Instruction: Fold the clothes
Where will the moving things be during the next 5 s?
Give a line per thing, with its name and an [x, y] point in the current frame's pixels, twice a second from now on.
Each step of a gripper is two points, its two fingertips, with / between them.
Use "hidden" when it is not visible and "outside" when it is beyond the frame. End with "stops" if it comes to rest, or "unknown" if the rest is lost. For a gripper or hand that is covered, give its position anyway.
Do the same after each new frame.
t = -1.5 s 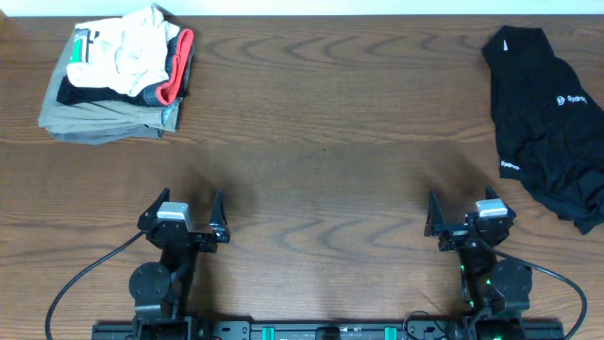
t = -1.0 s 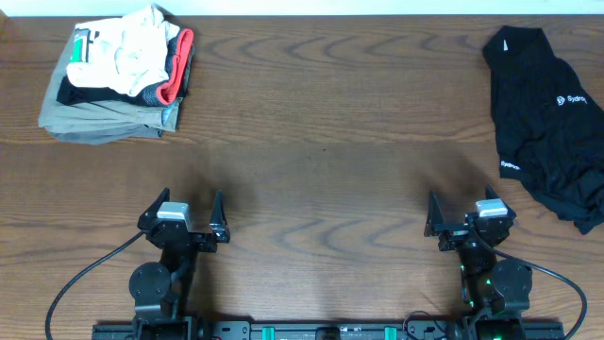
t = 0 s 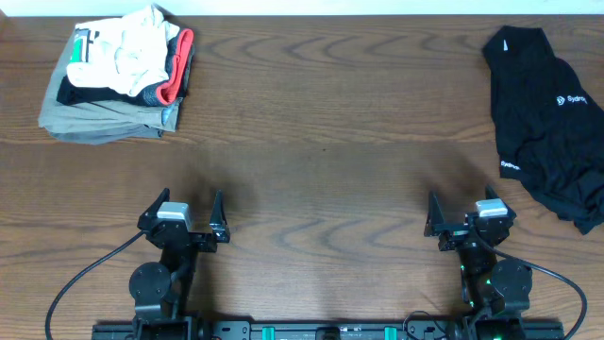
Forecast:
black T-shirt with white logo: [550, 127] [550, 127] [550, 127] [550, 127] [550, 127] [550, 127] [550, 127] [550, 127] [550, 127] [548, 130] [533, 130]
robot's left gripper: [169, 190]/[219, 194] [169, 189]/[219, 193] [169, 189]/[219, 193] [165, 183]/[216, 187] [161, 142]/[212, 143] [187, 115]/[232, 119] [208, 123]/[248, 127] [226, 115]/[266, 124] [227, 114]/[266, 123] [229, 113]/[264, 121] [224, 102]/[242, 104]
robot's right gripper: [432, 192]/[484, 186] [428, 189]/[480, 180] [428, 188]/[480, 178] [436, 180]/[491, 171] [438, 112]/[496, 102] [434, 52]/[483, 48] [490, 16]/[539, 19] [491, 64]/[532, 66] [492, 67]/[518, 69] [501, 67]/[501, 67] [484, 64]/[484, 64]

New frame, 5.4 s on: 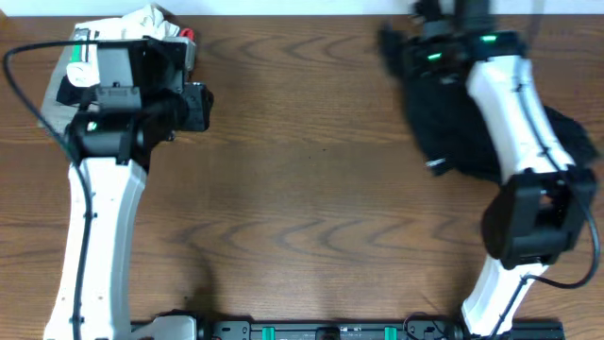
black T-shirt with white logo: [479, 118] [435, 120] [391, 122] [391, 122] [391, 122] [391, 122] [391, 122] [391, 122] [390, 121] [387, 119] [382, 118]
robot's left gripper: [190, 95]/[210, 97] [181, 107]/[201, 108] [197, 114]/[222, 118] [324, 141]/[342, 155] [355, 147]/[373, 156] [364, 160]/[381, 166] [360, 156]/[377, 163] [366, 158]/[382, 164] [368, 162]/[369, 163] [317, 114]/[319, 114] [295, 117]/[296, 118]
robot's right gripper: [389, 61]/[389, 61] [313, 75]/[313, 75] [334, 76]/[376, 66] [421, 68]/[465, 72] [423, 68]/[468, 72] [426, 69]/[471, 72] [426, 71]/[471, 74] [428, 72]/[473, 75] [434, 72]/[479, 75] [434, 82]/[478, 85] [429, 107]/[468, 111]

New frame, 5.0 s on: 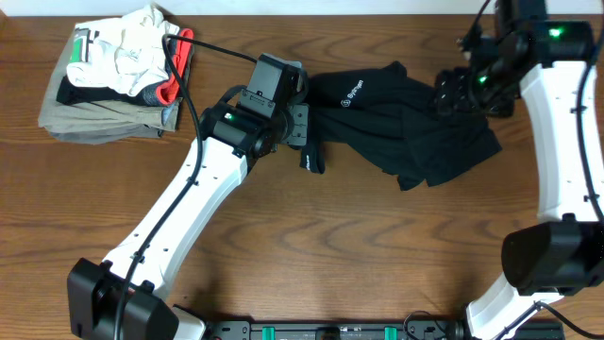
black T-shirt with white logo: [381, 118] [381, 118] [381, 118] [381, 118] [381, 118] [381, 118] [381, 118] [381, 118] [381, 118] [381, 118] [355, 116]
robot's left gripper: [295, 117]/[296, 118] [294, 116]/[295, 116] [294, 116]/[295, 116] [294, 116]/[295, 116] [294, 116]/[295, 116] [294, 116]/[295, 116] [294, 116]/[295, 116] [294, 116]/[295, 116] [294, 116]/[295, 117] [293, 116]/[295, 116] [260, 99]/[264, 99]
robot's right gripper: [426, 111]/[465, 114] [401, 173]/[423, 175] [382, 189]/[400, 190] [389, 182]/[407, 184] [398, 173]/[415, 175] [399, 178]/[415, 180] [398, 184]/[411, 186] [398, 177]/[407, 178] [401, 177]/[408, 178] [405, 178]/[405, 178] [441, 129]/[441, 129]

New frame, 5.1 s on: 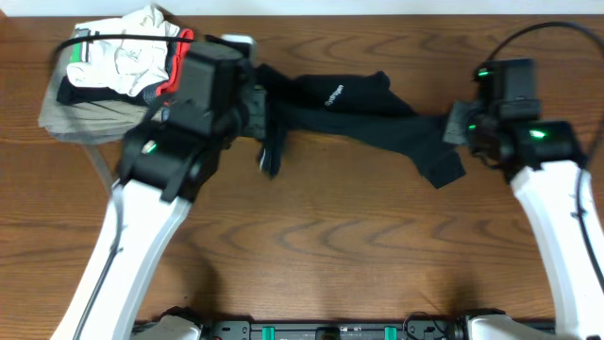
black T-shirt with white logo: [346, 115] [343, 136] [343, 136] [343, 136] [343, 136] [343, 136] [350, 134] [374, 128] [367, 152] [374, 166] [371, 146]
robot's left gripper: [248, 91]/[252, 91] [237, 110]/[242, 111] [275, 163]/[290, 170] [277, 188]/[297, 193] [271, 210]/[297, 213] [301, 213]/[302, 213] [271, 146]/[272, 146] [218, 99]/[219, 99] [175, 90]/[177, 90] [176, 85]/[177, 85] [226, 43]/[227, 43]
robot's right gripper: [463, 119]/[463, 119] [506, 120]/[506, 120] [496, 121]/[496, 121] [493, 121]/[493, 121] [493, 121]/[493, 121] [492, 121]/[492, 121] [495, 119]/[495, 119] [549, 91]/[549, 91] outside outside [565, 66]/[565, 66]

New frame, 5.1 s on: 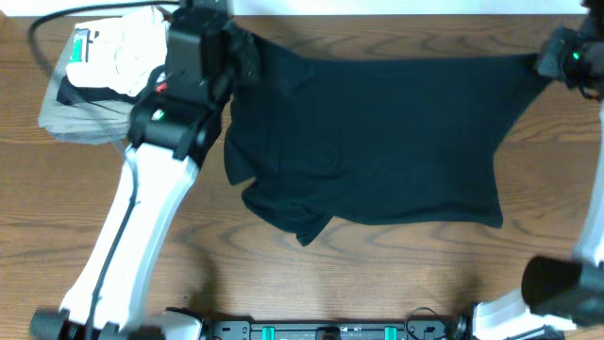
black T-shirt with white logo: [369, 138] [368, 126] [368, 126] [367, 134] [365, 142] [363, 150] stops
robot's left gripper: [237, 31]/[239, 31] [269, 4]/[270, 4] [270, 6]/[271, 6] [263, 61]/[264, 61] [255, 97]/[255, 97] [254, 117]/[255, 117] [252, 128]/[254, 128] [231, 130]/[273, 130] [197, 114]/[247, 109] [218, 177]/[268, 174] [297, 201]/[330, 225]
robot's right gripper: [552, 53]/[552, 53] [513, 36]/[513, 36] [503, 34]/[503, 34] [491, 66]/[491, 66] [491, 91]/[491, 91] [488, 102]/[488, 102] [489, 114]/[489, 114] [481, 121]/[507, 129] [499, 101]/[527, 112] [512, 128]/[541, 141] [488, 153]/[514, 165]

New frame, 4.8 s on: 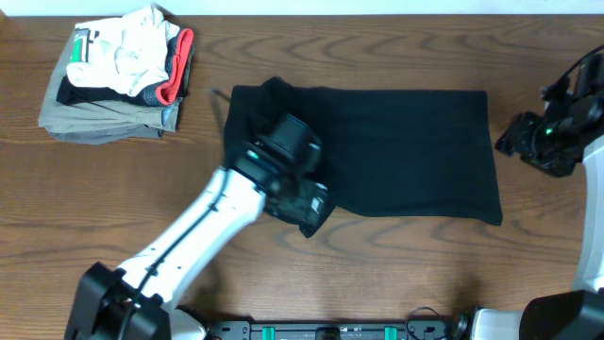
robot's left gripper: [280, 194]/[320, 210] [295, 213]/[321, 238] [300, 225]/[311, 237] [297, 231]/[297, 232] [292, 225]/[293, 226] [291, 226]/[292, 226] [291, 226]/[292, 226] [278, 207]/[279, 207] [267, 201]/[268, 201] [273, 181]/[274, 182] [284, 136]/[285, 137]
robot's right gripper: [497, 145]/[525, 158] [488, 151]/[514, 163] [488, 154]/[513, 166] [484, 175]/[507, 186] [491, 210]/[511, 224] [494, 208]/[511, 222] [492, 214]/[497, 218] [492, 222]/[492, 222] [513, 209]/[513, 209] [520, 201]/[520, 201] [525, 172]/[525, 172]

